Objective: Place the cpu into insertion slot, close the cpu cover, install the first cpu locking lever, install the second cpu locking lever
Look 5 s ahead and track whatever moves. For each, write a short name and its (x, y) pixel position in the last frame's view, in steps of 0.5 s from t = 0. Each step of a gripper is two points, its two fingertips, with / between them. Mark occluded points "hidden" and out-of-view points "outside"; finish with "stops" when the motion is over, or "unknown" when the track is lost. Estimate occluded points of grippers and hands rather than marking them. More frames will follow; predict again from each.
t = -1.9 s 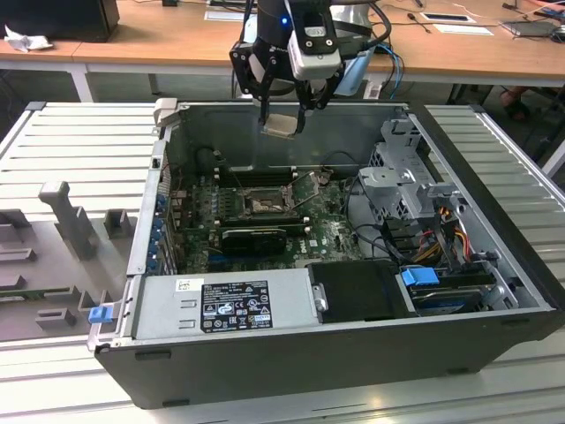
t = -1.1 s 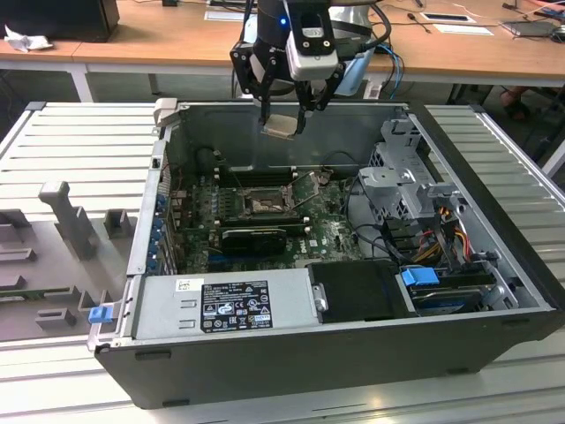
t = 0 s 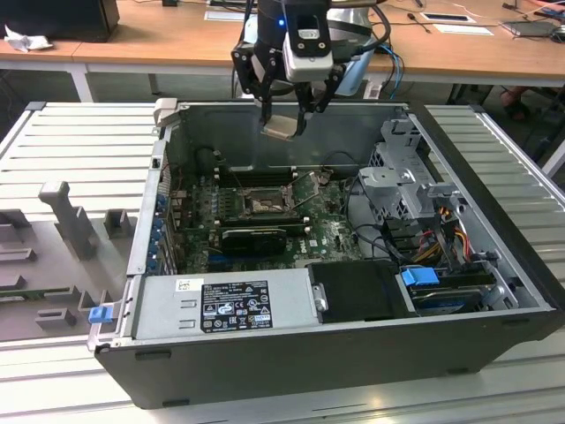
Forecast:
gripper: (299, 132)/(269, 124) (299, 134)/(269, 126) (299, 138)/(270, 129) (299, 139)/(271, 129) (299, 140)/(271, 130) (299, 140)/(271, 130) (299, 141)/(271, 130) stops

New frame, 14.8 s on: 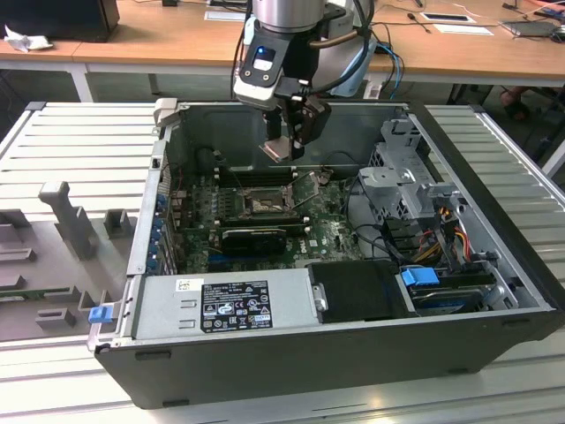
silver CPU chip: (280, 149) (280, 149) (280, 149) (280, 150) (280, 150) (280, 151) (279, 153) (279, 155) (279, 157) (278, 160) (277, 162)
gripper: (294, 159)/(276, 142) (294, 159)/(276, 143) (294, 159)/(276, 143) (294, 160)/(277, 143) (294, 160)/(278, 143) (293, 162)/(279, 145) (292, 163)/(278, 145) (292, 165)/(278, 147) (291, 167)/(278, 150) (291, 170)/(279, 152) (288, 173)/(276, 155)

